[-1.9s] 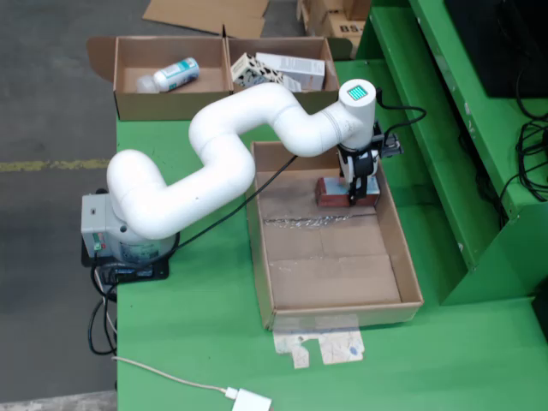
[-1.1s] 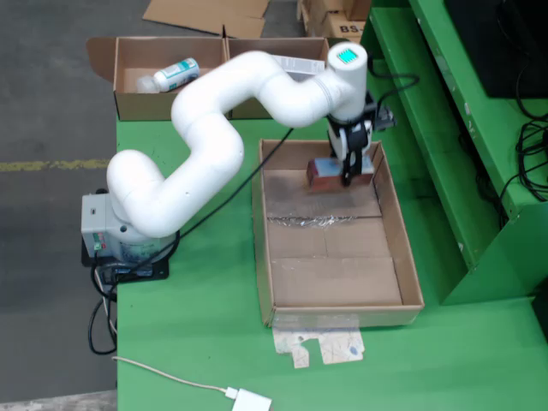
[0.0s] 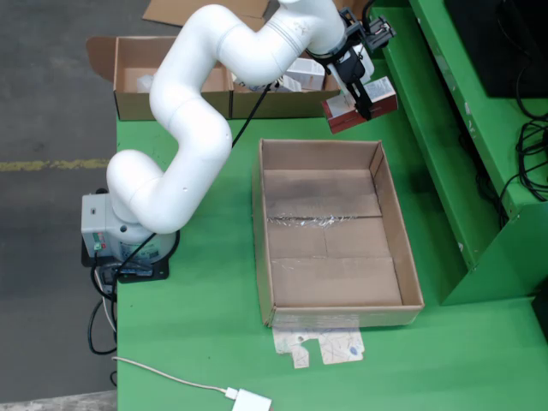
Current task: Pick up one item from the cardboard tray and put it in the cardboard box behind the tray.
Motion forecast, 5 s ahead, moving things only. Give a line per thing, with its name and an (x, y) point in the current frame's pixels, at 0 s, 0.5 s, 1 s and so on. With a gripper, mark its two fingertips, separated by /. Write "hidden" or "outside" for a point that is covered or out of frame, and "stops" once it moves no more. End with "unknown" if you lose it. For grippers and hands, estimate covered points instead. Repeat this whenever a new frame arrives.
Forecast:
red and silver carton: (360, 105) (352, 83) (321, 69) (273, 62) (231, 54) (199, 56) (163, 54) (166, 45) (165, 14) hidden hidden
robot gripper: (367, 118)/(359, 95) (361, 93)/(350, 73) (332, 74)/(316, 59) (287, 61)/(265, 50) (248, 49)/(222, 42) (214, 53)/(187, 48) (178, 52)/(150, 51) (177, 36)/(153, 46) (174, 7)/(152, 13) outside outside

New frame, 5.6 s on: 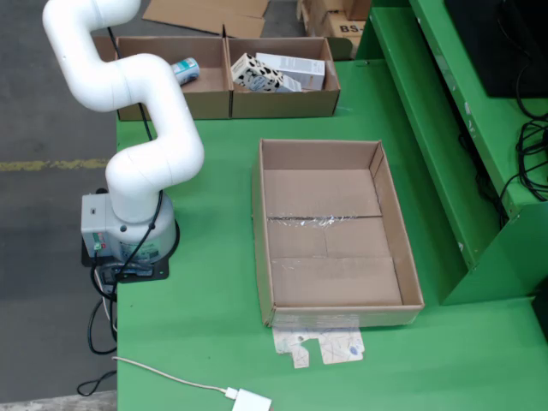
red and silver carton: hidden hidden hidden (130, 33) (127, 31) (152, 37) (175, 47) (185, 66) hidden (195, 70) (201, 58)
robot gripper: outside outside outside (145, 27)/(117, 29) (142, 21)/(114, 23) (167, 24)/(138, 26) (188, 36)/(161, 38) (200, 62)/(172, 61) (203, 72)/(176, 70) (208, 69)/(181, 69) (214, 51)/(188, 58)

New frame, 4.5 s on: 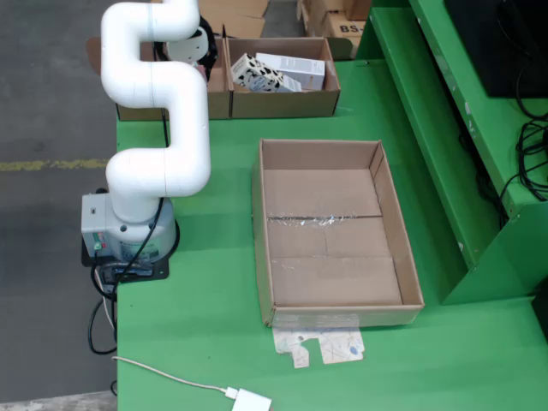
red and silver carton: (195, 70) (201, 58) (200, 39) (200, 39) (200, 39) (204, 52) (211, 75) (212, 80) stops
cow-patterned carton: (263, 76) (263, 76) (263, 76) (263, 76) (263, 76) (264, 81) (267, 88) stops
robot gripper: (208, 69)/(181, 69) (214, 51)/(188, 58) (211, 31)/(188, 38) (211, 31)/(188, 38) (211, 31)/(188, 38) (217, 29)/(183, 38) (226, 25)/(176, 38) (228, 24)/(175, 38) (228, 22)/(175, 36) (227, 15)/(174, 27) (226, 7)/(173, 19)

